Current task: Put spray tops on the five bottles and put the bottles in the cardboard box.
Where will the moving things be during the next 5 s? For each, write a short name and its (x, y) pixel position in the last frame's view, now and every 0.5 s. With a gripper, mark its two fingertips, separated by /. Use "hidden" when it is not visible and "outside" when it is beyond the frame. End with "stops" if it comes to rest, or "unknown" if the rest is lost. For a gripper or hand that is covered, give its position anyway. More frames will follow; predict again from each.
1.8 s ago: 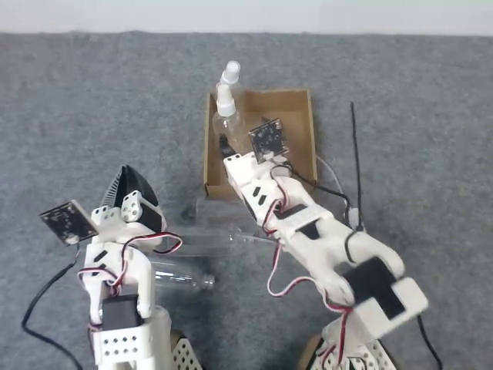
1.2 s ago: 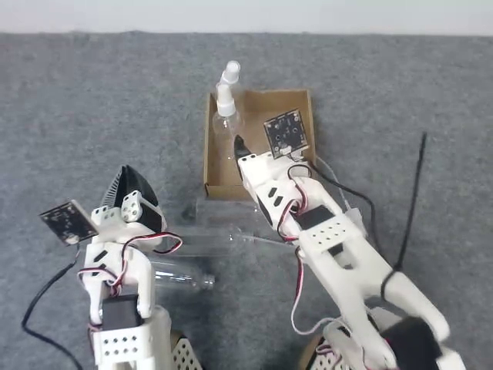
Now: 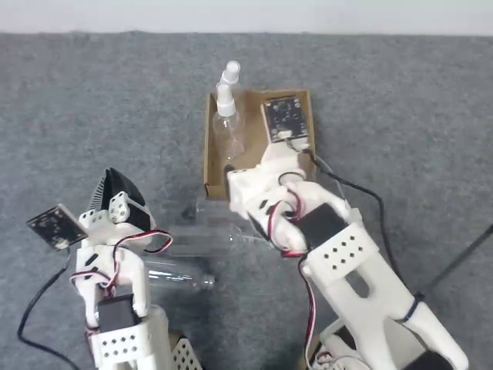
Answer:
clear plastic bottle: (236, 213) (236, 213) (236, 213) (236, 213) (236, 213) (236, 213) (236, 213) (237, 213) (241, 217) (250, 229) (261, 243)
clear plastic bottle: (207, 241) (207, 241) (207, 241) (207, 241) (207, 241) (207, 241) (207, 241) (207, 242) (207, 250) (205, 266) (205, 274)
clear plastic bottle: (172, 276) (172, 276) (172, 276) (172, 276) (172, 276) (172, 276) (172, 276) (172, 277) (171, 282) (169, 292) (168, 298)
white spray top with tube: (297, 247) hidden hidden hidden hidden (297, 247) (297, 247) (297, 247) (297, 252) (298, 261) (297, 268)
right gripper: (228, 166)/(276, 154) (206, 185)/(254, 175) (208, 193)/(254, 186) (212, 205)/(256, 197) (217, 218)/(258, 208) (221, 224)/(261, 218) (225, 216)/(263, 223) (227, 212)/(264, 223) (234, 213)/(267, 228) (242, 221)/(276, 233) (254, 237)/(292, 236)

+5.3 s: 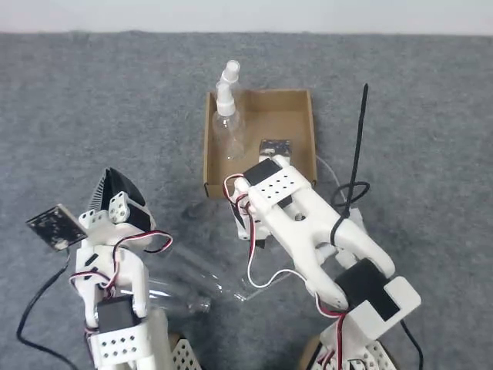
clear plastic bottle: (267, 249) (273, 260) (274, 262) (275, 264) (274, 263) (274, 263) (264, 262) (267, 265) (277, 266) (277, 269) (276, 270)
clear plastic bottle: (206, 274) (206, 274) (206, 274) (206, 274) (206, 274) (206, 274) (202, 278) (204, 280) (215, 273) stops
right gripper: (262, 247)/(300, 237) (270, 246)/(308, 231) (268, 232)/(313, 224) (267, 228)/(315, 225) (267, 237)/(312, 238) (267, 246)/(310, 252) (263, 247)/(305, 257) (262, 251)/(302, 250) (266, 264)/(299, 246) (262, 274)/(291, 251) (261, 276)/(289, 254)

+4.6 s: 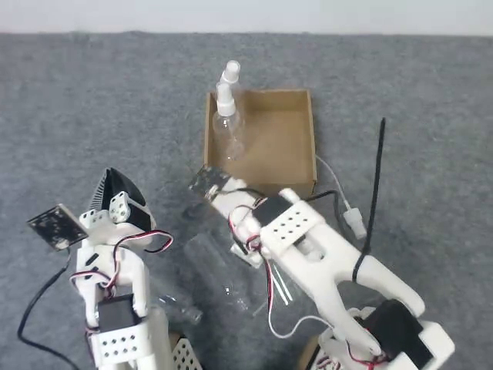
clear plastic bottle: (276, 270) (276, 270) (276, 271) (277, 271) (287, 268) (297, 264) (308, 254) (318, 227) (339, 195) (372, 189) (397, 188)
left gripper: (107, 169)/(112, 167) (107, 169)/(112, 167) (107, 169)/(112, 167) (107, 169)/(112, 167) (107, 169)/(112, 167) (107, 169)/(112, 167) (107, 169)/(112, 167) (107, 169)/(112, 167) (110, 168)/(115, 167) (126, 165)/(131, 164) (166, 161)/(171, 161)
right gripper: (261, 276)/(290, 253) (261, 276)/(289, 254) (262, 277)/(288, 258) (263, 278)/(288, 261) (273, 272)/(299, 255) (280, 264)/(309, 247) (283, 249)/(317, 232) (283, 219)/(321, 204) (317, 189)/(355, 178) (351, 173)/(390, 173) (378, 163)/(417, 172)

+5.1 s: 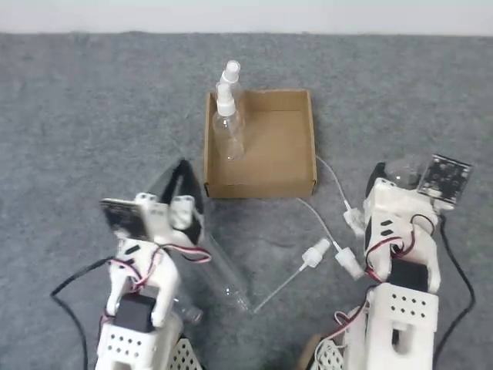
clear plastic bottle: (400, 189) (408, 185) (413, 187) (413, 187) (421, 187) (438, 191) stops
left gripper: (181, 160)/(186, 160) (267, 186)/(270, 189) (278, 199)/(281, 203) (280, 198)/(283, 202) (285, 204)/(296, 215) (297, 198)/(315, 214) (307, 220)/(327, 243) (308, 236)/(324, 256) (307, 244)/(322, 260) (309, 248)/(318, 259) (309, 248)/(318, 259)
right gripper: (381, 163)/(420, 173) (393, 159)/(431, 173) (401, 160)/(437, 176) (401, 160)/(437, 176) (408, 161)/(444, 180) (425, 166)/(459, 188) stops

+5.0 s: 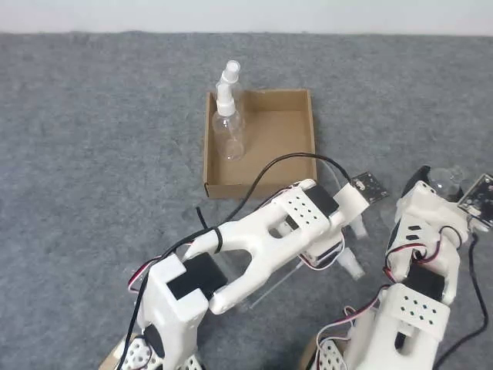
clear plastic bottle: (439, 191) (438, 190) (438, 190) (438, 190) (438, 190) (438, 190) (438, 190) (434, 189) (412, 182) (386, 177) (367, 175)
white spray top with tube: (294, 271) hidden hidden hidden hidden hidden (286, 261) (287, 260) (283, 239) (261, 207) (230, 174)
left gripper: (309, 248)/(318, 259) (307, 246)/(317, 257) (306, 247)/(315, 257) (304, 247)/(314, 258) (303, 248)/(312, 259) (303, 247)/(313, 258) (304, 245)/(314, 255) (306, 236)/(317, 247) (294, 213)/(307, 224) (258, 183)/(276, 190) (215, 156)/(235, 159)
right gripper: (427, 166)/(461, 189) (425, 165)/(459, 187) (425, 165)/(459, 187) (425, 165)/(459, 187) (425, 165)/(459, 187) (425, 165)/(459, 187) (425, 165)/(459, 187) (422, 164)/(456, 185) (396, 160)/(432, 174) (366, 157)/(404, 164) (346, 160)/(384, 161)

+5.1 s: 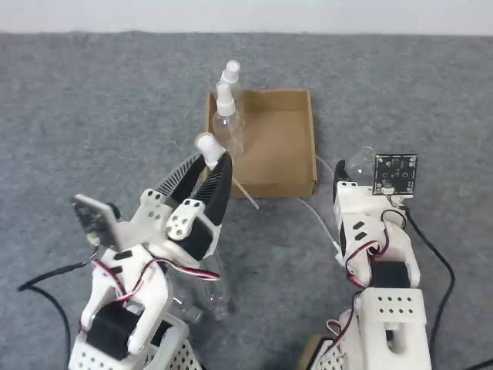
clear plastic bottle: (363, 175) (349, 177) (342, 179) (337, 183) (332, 187) (316, 192) (302, 197) (297, 201) stops
white spray top with tube: (223, 167) (216, 164) (203, 157) (200, 151) (196, 145) (188, 142) (181, 140) (187, 142) (206, 151) (228, 162) (251, 174)
left gripper: (206, 150)/(227, 153) (194, 150)/(213, 150) (176, 140)/(190, 140) (171, 136)/(182, 134) (166, 131)/(174, 128) (157, 129)/(163, 126) (149, 127)/(155, 125) (154, 129)/(161, 126) (175, 135)/(185, 132) (200, 145)/(212, 144) (224, 156)/(238, 155)
right gripper: (342, 160)/(381, 160) (327, 166)/(365, 161) (321, 168)/(358, 161) (315, 173)/(350, 163) (309, 177)/(343, 165) (293, 185)/(325, 168) (279, 191)/(309, 171) (274, 194)/(303, 173) (275, 194)/(302, 172) stops

